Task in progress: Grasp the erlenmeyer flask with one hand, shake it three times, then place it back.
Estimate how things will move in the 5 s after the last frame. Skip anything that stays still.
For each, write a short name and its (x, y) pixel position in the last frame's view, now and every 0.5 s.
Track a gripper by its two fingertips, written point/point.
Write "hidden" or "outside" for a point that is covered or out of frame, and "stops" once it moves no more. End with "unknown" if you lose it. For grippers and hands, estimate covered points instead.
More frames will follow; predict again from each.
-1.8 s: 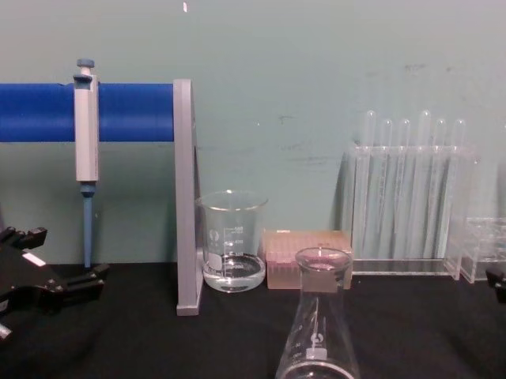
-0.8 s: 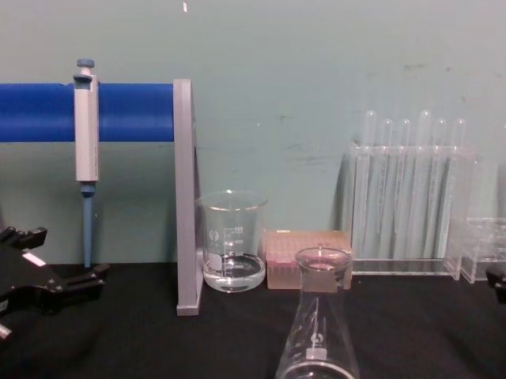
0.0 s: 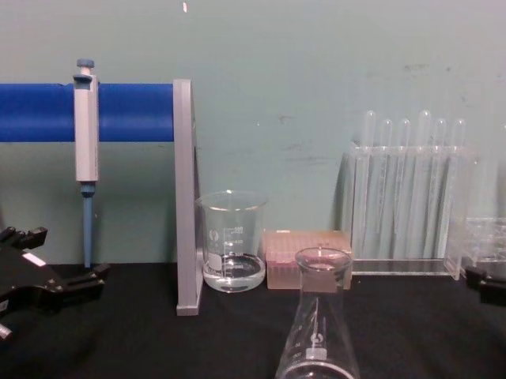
glass erlenmeyer flask: (319, 342) (319, 342) (319, 342) (319, 342) (319, 342) (319, 342) (319, 342) (320, 341) (321, 322) (345, 239) (362, 204)
robot's right gripper: (472, 272)/outside (428, 297)/(474, 265) (371, 317)/(413, 279) (321, 317)/(364, 279) (288, 304)/(333, 267) (277, 301)/(322, 263) (279, 298)/(321, 264) (290, 289)/(312, 271) (295, 260)/(317, 246) (326, 166)/(351, 157) (344, 130)/(370, 122)

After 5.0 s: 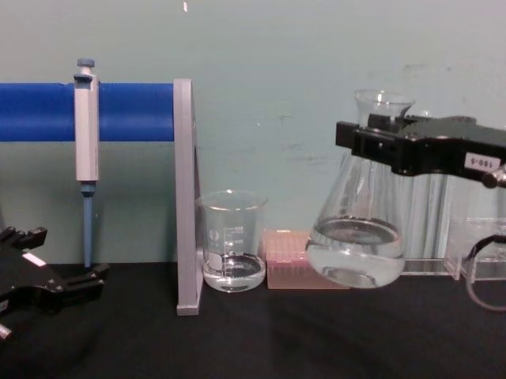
glass erlenmeyer flask: (362, 204) (376, 200) (383, 214) (375, 224) (335, 240) (309, 250) (304, 253) (298, 255) (350, 241) (407, 229) (432, 228)
robot's right gripper: (344, 130)/(370, 122) (358, 127)/(384, 119) (365, 148)/(392, 139) (365, 153)/(391, 144) (314, 164)/(339, 155) (253, 181)/(279, 168) (220, 192)/(246, 177) (257, 180)/(282, 168) (330, 168)/(355, 158) (390, 162)/(416, 152) (414, 163)/(440, 153)

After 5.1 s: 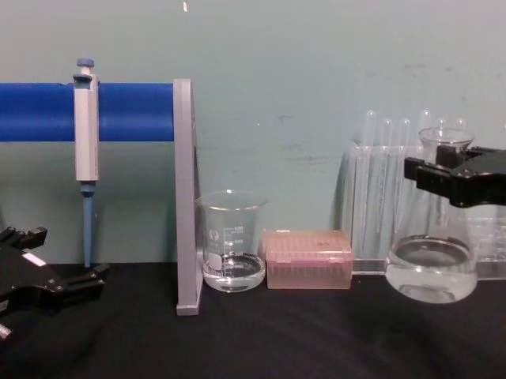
glass erlenmeyer flask: (435, 228) (380, 241) (325, 253) (272, 267) (255, 273) (282, 258) (345, 237) (409, 223) (440, 220) (401, 226) (364, 235)
robot's right gripper: (412, 163)/(439, 153) (372, 168)/(397, 158) (303, 176)/(328, 165) (243, 187)/(269, 175) (222, 193)/(249, 179) (252, 182)/(278, 169) (325, 166)/(350, 156) (389, 155)/(415, 146) (421, 154)/(449, 145) (386, 158)/(412, 149) (332, 164)/(358, 154)

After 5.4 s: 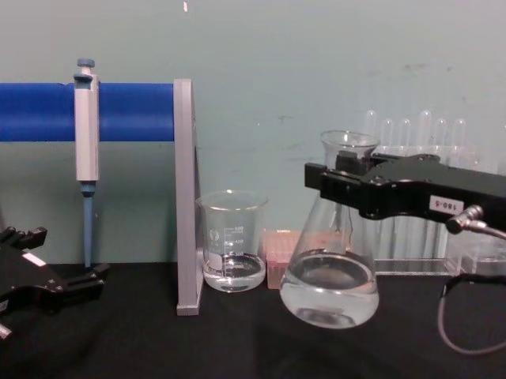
glass erlenmeyer flask: (334, 242) (332, 258) (327, 281) (325, 301) (323, 320) (324, 325) (325, 330) stops
robot's right gripper: (312, 170)/(338, 160) (309, 186)/(335, 176) (303, 211)/(328, 200) (300, 233)/(324, 221) (298, 253)/(321, 241) (299, 270)/(322, 258) (298, 273)/(321, 261) (296, 277)/(324, 262) (285, 284)/(336, 256) (285, 283)/(336, 256) (329, 293)/(378, 262)

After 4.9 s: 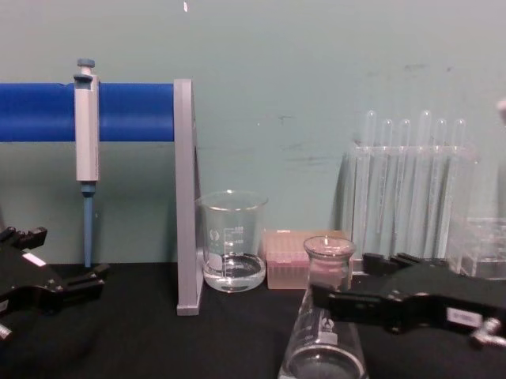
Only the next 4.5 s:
robot's right gripper: (316, 289)/(366, 260) (384, 288)/(431, 257) (419, 260)/(477, 243) (398, 281)/(455, 266) (389, 306)/(446, 289) (390, 312)/(446, 294) stops

